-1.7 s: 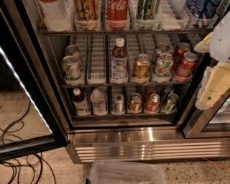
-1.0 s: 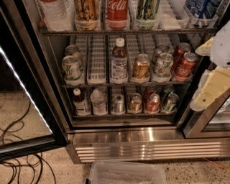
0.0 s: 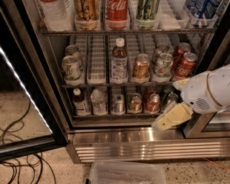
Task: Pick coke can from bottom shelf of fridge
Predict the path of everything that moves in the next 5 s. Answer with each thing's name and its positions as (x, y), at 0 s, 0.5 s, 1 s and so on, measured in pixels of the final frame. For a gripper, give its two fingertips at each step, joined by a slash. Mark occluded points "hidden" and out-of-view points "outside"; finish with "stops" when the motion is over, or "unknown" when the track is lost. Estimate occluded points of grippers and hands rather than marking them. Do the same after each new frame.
yellow-fingered robot gripper: (153, 126)/(174, 84) (149, 126)/(171, 85) (134, 132)/(159, 97) (117, 135)/(145, 107) (107, 125)/(138, 103) (106, 126)/(137, 105) (104, 133)/(137, 114) (103, 140)/(139, 124) (105, 139)/(141, 128) (105, 138)/(141, 127) (111, 131)/(147, 123)

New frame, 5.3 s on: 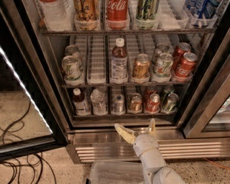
yellow-fingered robot gripper: (116, 125)/(153, 119) (120, 123)/(158, 117) (119, 122)/(157, 116) (123, 118)/(162, 113) (128, 115)/(166, 110) (133, 112)/(168, 108) (139, 109)/(164, 106) (139, 109)/(162, 106) (140, 109)/(159, 107) (142, 105)/(161, 103) (144, 101)/(162, 99)

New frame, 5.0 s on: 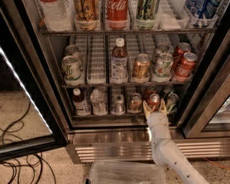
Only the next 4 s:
yellow-fingered robot gripper: (144, 101)/(162, 99) (143, 100)/(162, 98) (144, 100)/(161, 98) (145, 99)/(161, 97) (146, 97)/(162, 96) (146, 96)/(163, 94) (143, 100)/(161, 96) (143, 100)/(160, 96) (142, 98)/(159, 94)

